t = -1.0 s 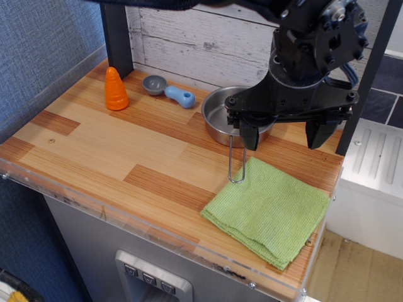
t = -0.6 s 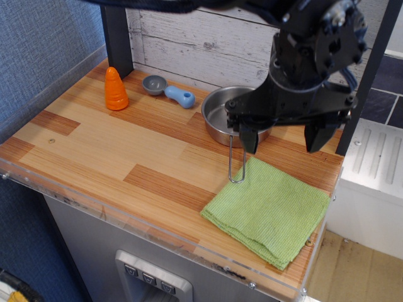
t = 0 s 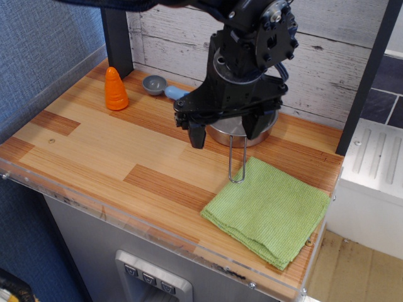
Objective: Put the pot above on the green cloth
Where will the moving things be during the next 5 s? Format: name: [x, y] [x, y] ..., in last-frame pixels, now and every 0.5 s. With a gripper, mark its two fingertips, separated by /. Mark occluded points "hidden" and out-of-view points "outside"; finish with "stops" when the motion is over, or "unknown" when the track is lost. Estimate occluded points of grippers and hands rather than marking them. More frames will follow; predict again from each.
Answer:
steel pot with wire handle: [240, 117] [240, 117] [240, 117] [240, 117] [240, 117] [248, 124] [246, 115] [265, 105] [296, 139] [304, 173] [286, 196]
black robot gripper: [198, 148]/[251, 138] [182, 143]/[226, 121] [181, 143]/[217, 118] [191, 142]/[225, 121] [210, 143]/[229, 133] [214, 146]/[223, 140] [210, 137]/[220, 130] [219, 130]/[231, 122] [239, 163]/[253, 158] [249, 191]/[264, 186] [235, 209]/[249, 203]

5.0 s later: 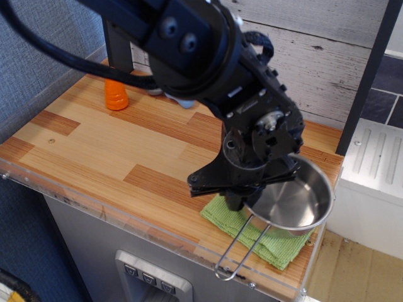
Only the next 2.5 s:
steel pot with wire handle: [286, 196] [268, 206] [254, 204] stops
black robot gripper: [235, 209]/[249, 203] [215, 228]/[234, 218] [187, 237]/[227, 218] [197, 213]/[251, 193] [206, 176]/[264, 155] [206, 176]/[264, 155]

